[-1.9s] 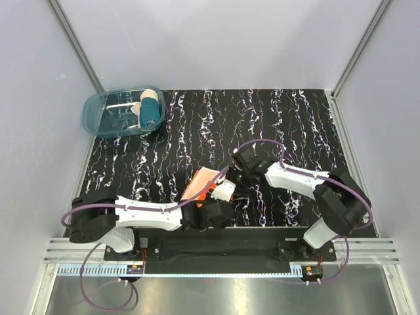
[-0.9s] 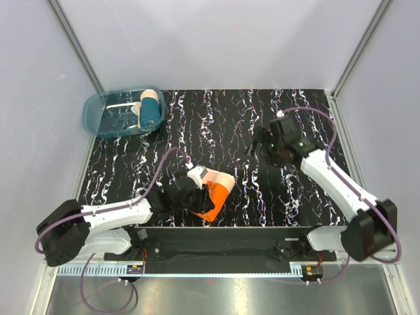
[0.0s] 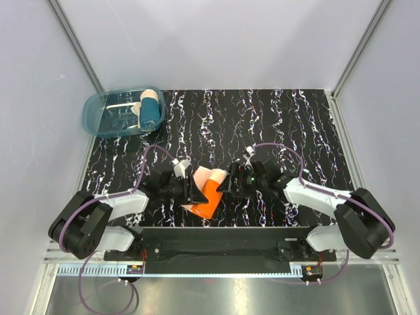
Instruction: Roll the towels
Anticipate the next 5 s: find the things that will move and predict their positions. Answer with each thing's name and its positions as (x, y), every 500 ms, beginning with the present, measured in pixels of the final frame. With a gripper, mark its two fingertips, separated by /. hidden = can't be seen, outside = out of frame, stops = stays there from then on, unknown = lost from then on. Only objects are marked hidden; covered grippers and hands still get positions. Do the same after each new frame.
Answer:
orange and peach towel: (207, 192) (205, 192) (205, 192) (205, 192) (215, 194) (223, 195) (224, 195) (223, 194) (222, 194) (222, 191) (221, 188)
robot's left gripper: (204, 202)/(208, 201) (205, 203)/(209, 201) (206, 203)/(210, 201) (205, 203)/(210, 202) (204, 200)/(213, 201) (207, 196)/(219, 202) (220, 203)/(233, 213) (219, 204)/(232, 213) (219, 205)/(228, 211) (217, 204)/(224, 207) (213, 202)/(219, 203)
robot's right gripper: (218, 190)/(232, 195) (212, 189)/(226, 193) (208, 189)/(219, 192) (211, 191)/(215, 193) (221, 193)/(227, 194) (228, 194)/(234, 196) (228, 194)/(234, 196) (228, 194)/(234, 196) (225, 194)/(241, 197) (244, 174)/(265, 181) (238, 174)/(255, 181)

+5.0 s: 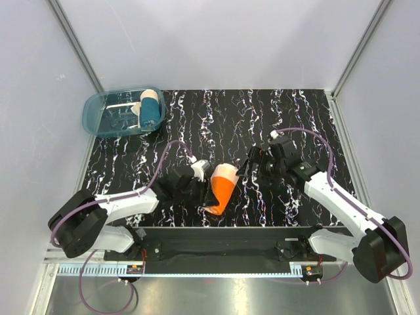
orange and peach towel: (222, 188) (216, 184) (213, 184) (209, 182) (210, 181) (213, 173) (215, 160) (215, 156) (215, 158) (197, 143) (164, 111)
robot's left gripper: (213, 202)/(219, 203) (208, 198)/(213, 198) (206, 199)/(210, 198) (206, 200)/(209, 198) (197, 199)/(206, 196) (193, 180)/(203, 179) (204, 167)/(209, 168) (210, 164)/(211, 164) (212, 166)/(212, 166) (196, 155)/(196, 155) (159, 120)/(160, 119)
robot's right gripper: (238, 174)/(255, 181) (224, 183)/(239, 190) (213, 185)/(227, 191) (205, 186)/(213, 188) (205, 186)/(210, 187) (208, 176)/(215, 177) (210, 164)/(215, 165) (210, 160)/(214, 161) (210, 162)/(219, 164) (218, 157)/(231, 160) (222, 161)/(236, 165)

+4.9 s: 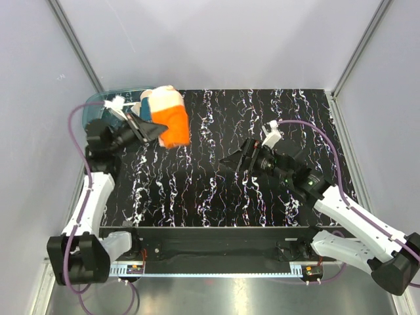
orange and peach towel: (169, 117) (130, 73) (123, 87) (129, 104) (131, 109) stops
robot's left gripper: (166, 127)/(167, 126) (127, 83)/(128, 82) (121, 106)/(122, 105) (127, 112)/(128, 111) (128, 118)/(129, 114) (126, 120)/(129, 109) (117, 119)/(122, 106) (109, 115)/(116, 102) (92, 98)/(104, 86) (109, 129)/(133, 128) (110, 158)/(132, 152)
robot's right gripper: (221, 161)/(235, 164) (224, 167)/(240, 170) (221, 173)/(238, 175) (221, 175)/(238, 176) (217, 177)/(234, 178) (216, 177)/(232, 178) (217, 175)/(233, 177) (218, 176)/(234, 177) (221, 176)/(236, 177) (226, 177)/(240, 177) (233, 177)/(248, 175)

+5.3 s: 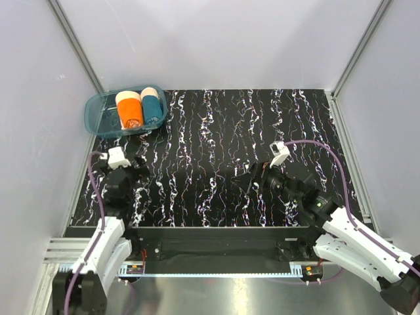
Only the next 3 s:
robot's left gripper: (121, 165)/(142, 159) (124, 163)/(146, 159) (119, 156)/(141, 152) stops
robot's right gripper: (233, 179)/(247, 175) (237, 181)/(252, 174) (233, 174)/(251, 169) (271, 149)/(293, 150) (298, 150)/(318, 157) (302, 147)/(320, 154) (291, 147)/(310, 150)

